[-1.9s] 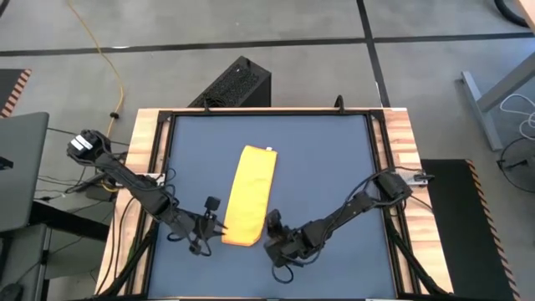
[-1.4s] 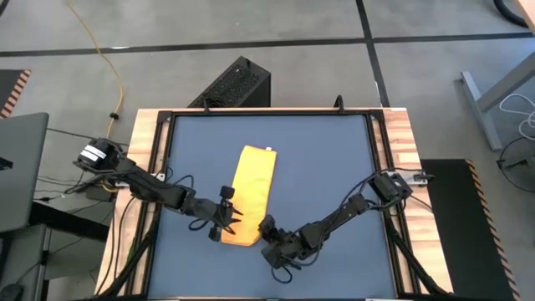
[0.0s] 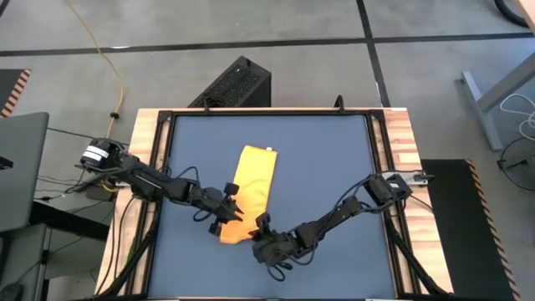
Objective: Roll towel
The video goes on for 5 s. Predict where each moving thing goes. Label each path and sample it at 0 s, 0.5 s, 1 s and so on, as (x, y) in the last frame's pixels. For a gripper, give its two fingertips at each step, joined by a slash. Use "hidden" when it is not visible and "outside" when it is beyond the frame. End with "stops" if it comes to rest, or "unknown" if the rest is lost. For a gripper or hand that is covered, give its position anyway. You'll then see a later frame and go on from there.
yellow towel: (248, 195) (251, 199) (254, 205) (254, 205) (254, 205) (254, 205) (255, 206) (255, 204) stops
robot's left gripper: (244, 214)/(243, 219) (240, 229)/(237, 233) (228, 240)/(226, 244) (231, 247)/(226, 253) (236, 251)/(230, 258) (235, 250)/(235, 250) (236, 252)/(236, 252) (237, 241)/(237, 241) (241, 231)/(241, 231) stops
robot's right gripper: (250, 234)/(249, 231) (256, 245)/(256, 244) (260, 250)/(260, 249) (260, 248)/(260, 248) (260, 248)/(261, 247) (261, 251)/(261, 249) (268, 258)/(269, 249) (258, 256)/(260, 243) (250, 239)/(254, 227) (257, 239)/(259, 228) (263, 244)/(264, 237)

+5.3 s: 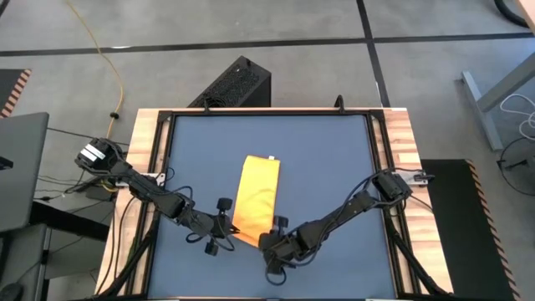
robot's left gripper: (240, 232)/(240, 232) (238, 237)/(238, 237) (238, 239)/(238, 239) (234, 246)/(234, 246) stops
robot's right gripper: (263, 248)/(264, 241) (264, 249)/(264, 246) (259, 252)/(261, 242) (254, 254)/(257, 240) (259, 259)/(260, 246) (268, 270)/(268, 260) (262, 264)/(262, 257) (258, 262)/(258, 255) (258, 262)/(258, 255) (258, 259)/(258, 253) (256, 252)/(256, 246)

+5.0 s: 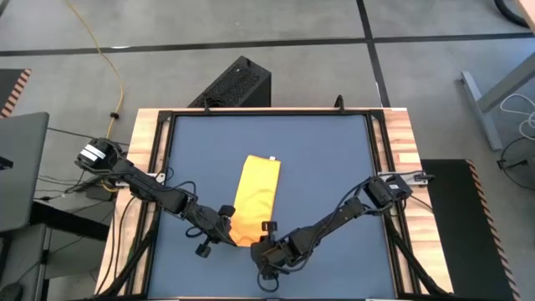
robot's right gripper: (256, 252)/(256, 246) (256, 252)/(256, 245) (256, 247)/(256, 241) (255, 243)/(255, 238) (255, 243)/(255, 238) (253, 244)/(253, 240) (255, 238)/(255, 235) (256, 240)/(256, 240) (258, 246)/(258, 246) (257, 247)/(258, 243) (259, 253)/(260, 247)

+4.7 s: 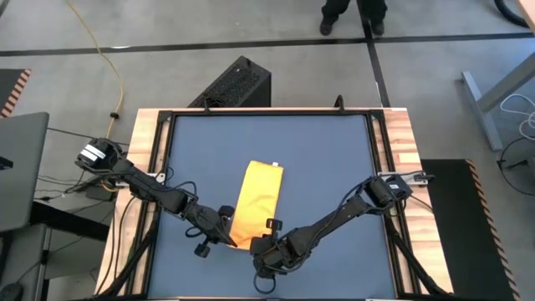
yellow towel: (255, 206) (255, 206) (255, 206) (255, 206) (255, 207) (253, 213) (252, 219) stops
robot's left gripper: (232, 244)/(232, 244) (232, 244)/(232, 244) (232, 244)/(232, 244) (232, 244)/(232, 244) (230, 247)/(230, 247) (224, 259)/(224, 259) stops
robot's right gripper: (258, 249)/(258, 244) (259, 253)/(260, 243) (261, 250)/(262, 241) (261, 244)/(261, 244) (264, 245)/(264, 245) (262, 258)/(262, 258) (263, 262)/(264, 260) (256, 278)/(255, 266) (254, 278)/(253, 266) (253, 270)/(253, 270) (255, 254)/(255, 254)

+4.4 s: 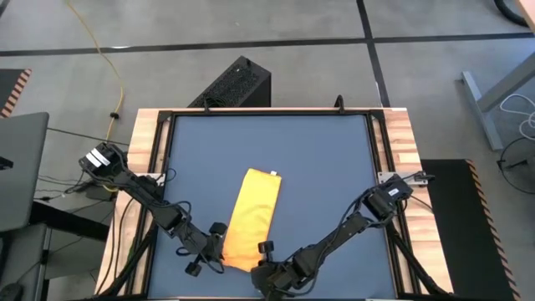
robot's left gripper: (224, 261)/(223, 263) (222, 263)/(222, 263) (221, 264)/(221, 264) (221, 262)/(221, 262) (220, 263)/(220, 263) (221, 263)/(221, 263) (220, 264)/(220, 264) (219, 266)/(219, 266) (223, 263)/(223, 263) (226, 257)/(226, 257) (226, 249)/(223, 254)
robot's right gripper: (252, 271)/(252, 269) (255, 256)/(255, 256) (257, 266)/(257, 265) (257, 269)/(257, 269) (258, 274)/(257, 271) (256, 277)/(254, 270) (254, 268)/(254, 268) (259, 278)/(259, 278) (262, 275)/(262, 275) (263, 264)/(263, 264) (265, 260)/(265, 260)

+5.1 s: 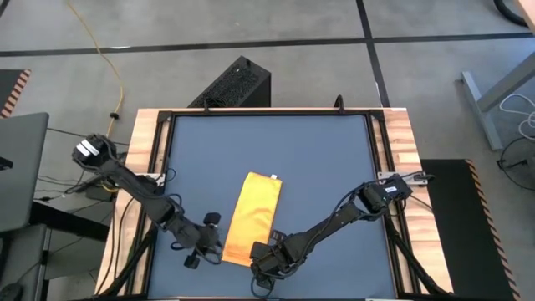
robot's left gripper: (223, 249)/(221, 255) (228, 258)/(224, 264) (231, 254)/(227, 261) (229, 254)/(228, 254) (227, 254)/(227, 254) (227, 254)/(227, 254) (227, 253)/(227, 253) (227, 253)/(227, 253) (221, 259)/(221, 259) (220, 258)/(219, 258) (220, 262)/(216, 267)
robot's right gripper: (265, 260)/(265, 260) (264, 260)/(264, 260) (264, 260)/(264, 260) (266, 261)/(268, 256) (255, 277)/(254, 269) (251, 279)/(250, 269) (254, 273)/(253, 263) (257, 267)/(257, 258) (259, 264)/(259, 263) (261, 273)/(261, 273) (261, 275)/(261, 274)

